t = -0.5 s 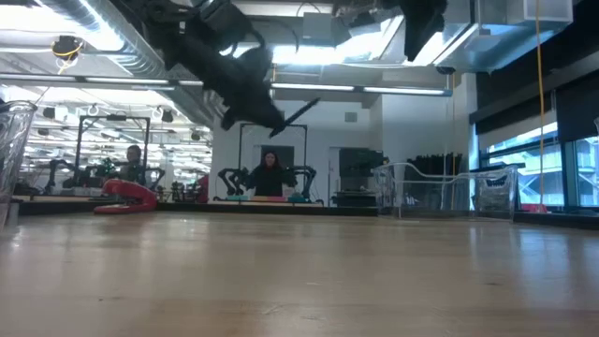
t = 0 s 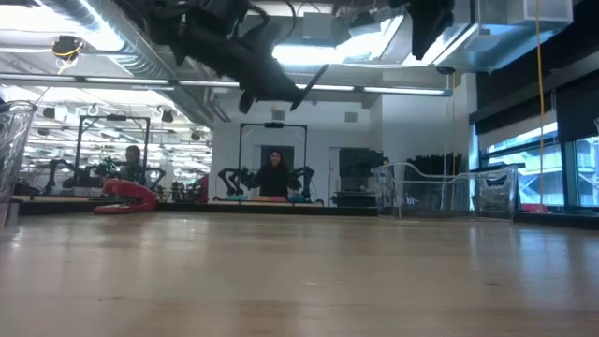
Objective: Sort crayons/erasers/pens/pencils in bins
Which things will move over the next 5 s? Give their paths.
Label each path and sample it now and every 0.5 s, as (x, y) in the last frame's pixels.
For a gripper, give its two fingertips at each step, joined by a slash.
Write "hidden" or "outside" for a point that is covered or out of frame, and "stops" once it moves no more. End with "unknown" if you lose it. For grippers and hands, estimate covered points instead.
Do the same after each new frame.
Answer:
black pen: (310, 87) (342, 101) (374, 115) (406, 128) (408, 134) (411, 139) (420, 160) (440, 205) (446, 214) stops
robot's left gripper: (300, 96)/(300, 95) (331, 71)/(331, 71) (377, 97)/(377, 97) (396, 132)/(396, 132) (396, 152)/(397, 152) (396, 152)/(398, 152) (395, 153)/(397, 153) (395, 153)/(397, 153) (395, 144)/(398, 143) (355, 88)/(355, 88) (293, 39)/(293, 39)
robot's right gripper: (414, 56)/(418, 59) (426, 40)/(430, 44) (429, 35)/(434, 39) (429, 35)/(434, 39) (429, 35)/(434, 40) (429, 35)/(434, 39) (429, 35)/(433, 39) (428, 35)/(433, 39) (429, 35)/(433, 39) (435, 20)/(435, 20) outside

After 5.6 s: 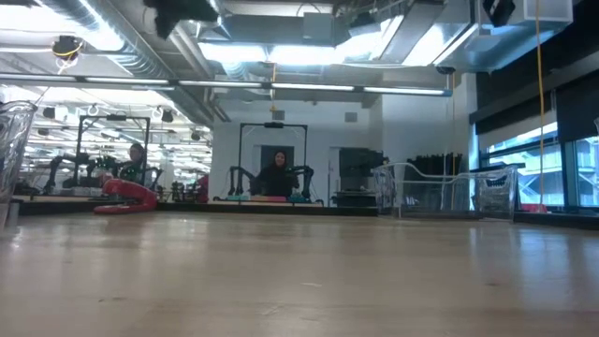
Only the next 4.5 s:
robot's left gripper: (219, 16)/(219, 16) (181, 34)/(181, 34) (161, 45)/(161, 45) (156, 55)/(156, 55) (163, 83)/(163, 83) stops
robot's right gripper: outside outside (483, 11)/(483, 12) (490, 19)/(490, 19) (468, 73)/(468, 73) (459, 98)/(458, 100) (457, 104)/(457, 105) stops

